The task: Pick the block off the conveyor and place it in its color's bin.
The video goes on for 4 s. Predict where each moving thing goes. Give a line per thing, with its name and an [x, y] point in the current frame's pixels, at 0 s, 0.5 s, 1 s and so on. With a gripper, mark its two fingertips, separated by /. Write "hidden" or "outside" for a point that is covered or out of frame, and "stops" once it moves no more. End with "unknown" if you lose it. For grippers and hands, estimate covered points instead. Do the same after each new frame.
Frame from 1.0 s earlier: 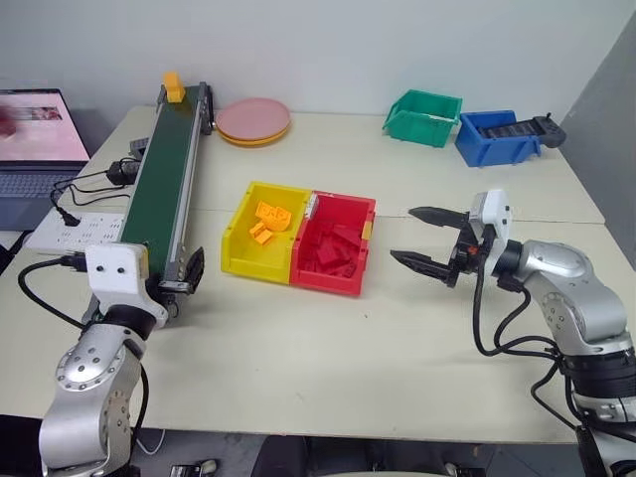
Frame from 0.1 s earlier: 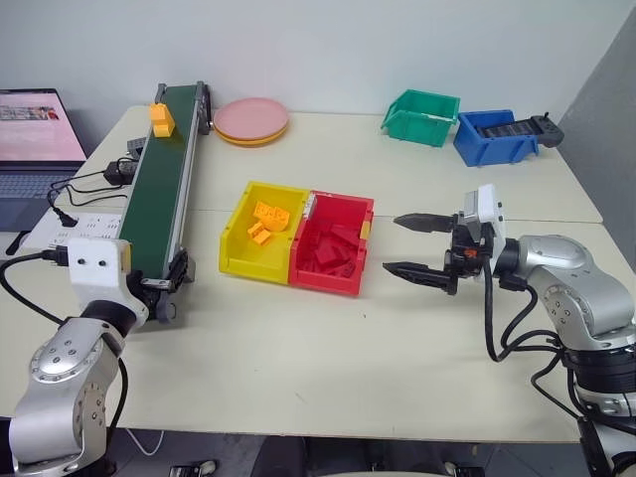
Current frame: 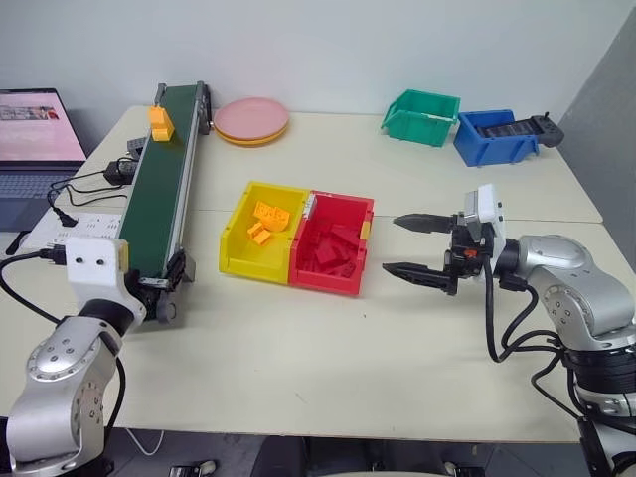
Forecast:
yellow-orange toy block: [161, 124] [150, 152] [140, 180] [129, 211] [125, 248] [130, 245] [238, 203] [265, 215] [277, 229]
left gripper: [119, 251]/[183, 250] [110, 242]/[171, 240] [101, 232]/[160, 231] [94, 225]/[152, 223] [111, 222]/[144, 220] [115, 210]/[147, 208] [245, 169]/[267, 176] [261, 175]/[292, 184] [244, 174]/[293, 184]
right gripper: [393, 221]/[382, 265] [389, 224]/[379, 269] [385, 227]/[377, 273] [383, 231]/[376, 278] [385, 232]/[377, 279] [383, 225]/[377, 273] [400, 241]/[393, 293] [405, 242]/[396, 295] [406, 242]/[397, 294]

